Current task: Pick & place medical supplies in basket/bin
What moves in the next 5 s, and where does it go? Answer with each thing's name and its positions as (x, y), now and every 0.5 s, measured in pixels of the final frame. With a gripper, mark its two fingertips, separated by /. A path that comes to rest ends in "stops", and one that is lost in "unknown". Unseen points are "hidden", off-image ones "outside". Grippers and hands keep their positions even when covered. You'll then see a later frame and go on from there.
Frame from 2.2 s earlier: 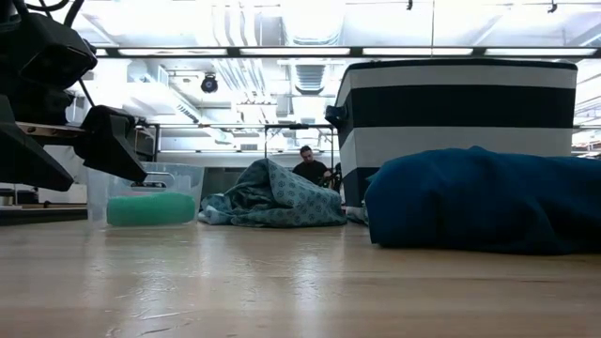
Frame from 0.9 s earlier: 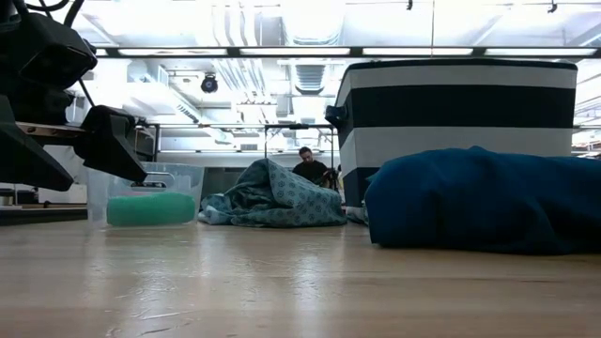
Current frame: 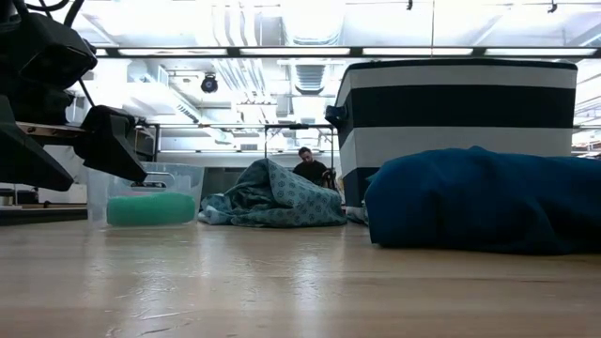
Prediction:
robot's right gripper: outside outside outside outside outside/(299, 0) (316, 8)/(293, 35) (315, 22)/(304, 50) (367, 71)/(367, 94) (386, 67)/(383, 90) (438, 94)/(421, 109) (466, 126)/(439, 137)

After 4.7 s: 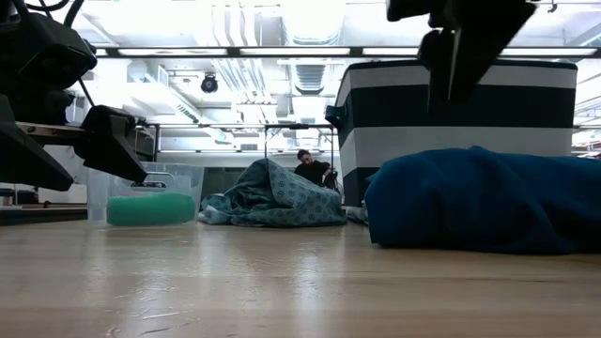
dark blue cloth: (496, 201) (496, 201) (498, 204) (501, 204) (502, 204) (501, 203) (501, 201) (503, 198) (503, 188) (494, 163) (488, 108)
robot's right gripper: (451, 113)/(432, 125) (462, 139)/(437, 146) (473, 198)/(448, 193) (487, 234)/(463, 225) (491, 242)/(467, 233) (480, 239)/(460, 231) (478, 238)/(464, 232) (475, 236)/(466, 232) (471, 228)/(464, 225) (452, 171)/(447, 173) (436, 82)/(434, 92)

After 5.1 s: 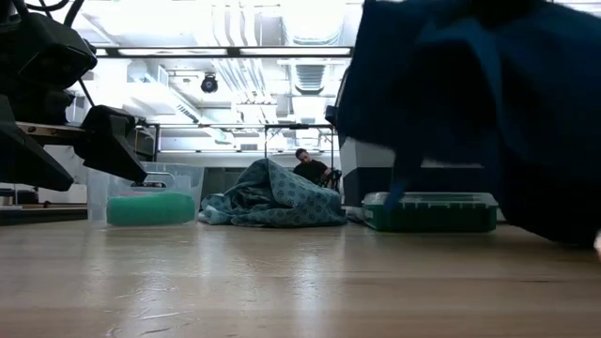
dark blue cloth: (488, 94) (474, 54) (428, 3) (424, 0) (445, 2) (465, 29) hidden hidden hidden hidden hidden
robot's right gripper: (437, 66)/(434, 77) (421, 19)/(423, 30) outside outside outside outside (441, 28)/(450, 24) (431, 71)/(439, 69) (438, 111)/(446, 110) (431, 139)/(439, 139) (426, 160)/(434, 161)

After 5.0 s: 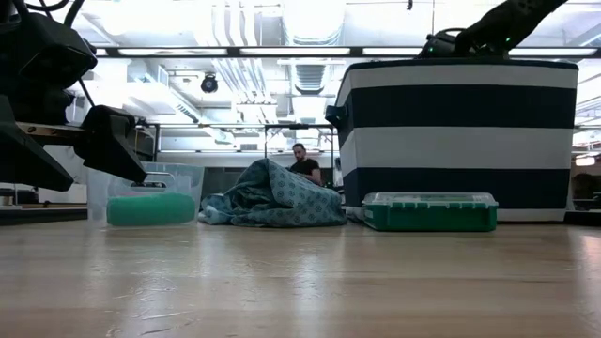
robot's right gripper: (426, 160)/(434, 161) (421, 163)/(430, 165) (426, 190)/(436, 191) (429, 206)/(438, 206) (429, 210)/(439, 210) (425, 209)/(439, 209) (419, 209)/(440, 209) (417, 208)/(439, 209) (416, 207)/(439, 208) (407, 171)/(428, 175) (401, 112)/(419, 123)

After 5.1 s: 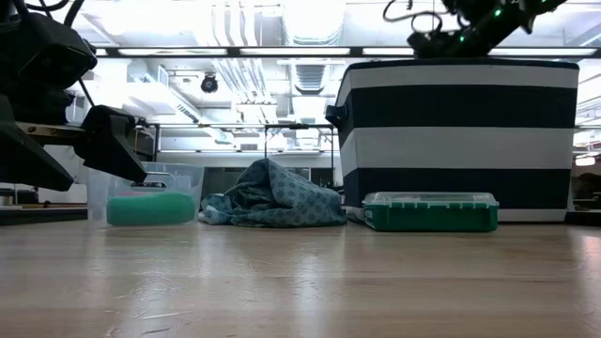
robot's right gripper: (400, 101)/(418, 113) (397, 62)/(410, 79) (389, 18)/(393, 44) outside/(388, 13) outside outside/(350, 2) (317, 17)/(314, 47) (305, 17)/(303, 51) (308, 18)/(304, 46) (309, 25)/(305, 51) (309, 24)/(305, 52)

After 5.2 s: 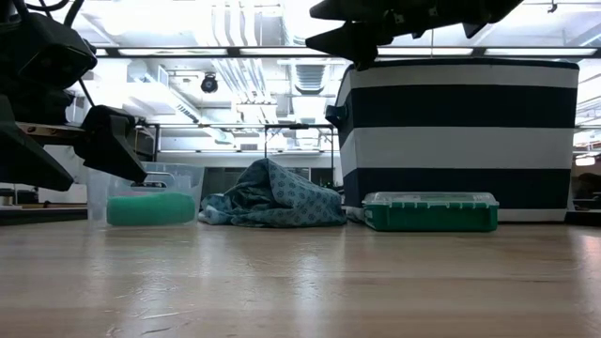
clear plastic box with handle: (146, 195) (150, 195) (155, 195) stops
robot's left gripper: (144, 179)/(68, 187) (144, 179)/(68, 187) (150, 180)/(119, 159) (156, 91)/(116, 20) (198, 54)/(205, 13) (221, 91)/(240, 61) (233, 117)/(257, 98) (254, 137)/(281, 130) (278, 156)/(304, 146) (270, 173)/(299, 166) (272, 179)/(300, 172)

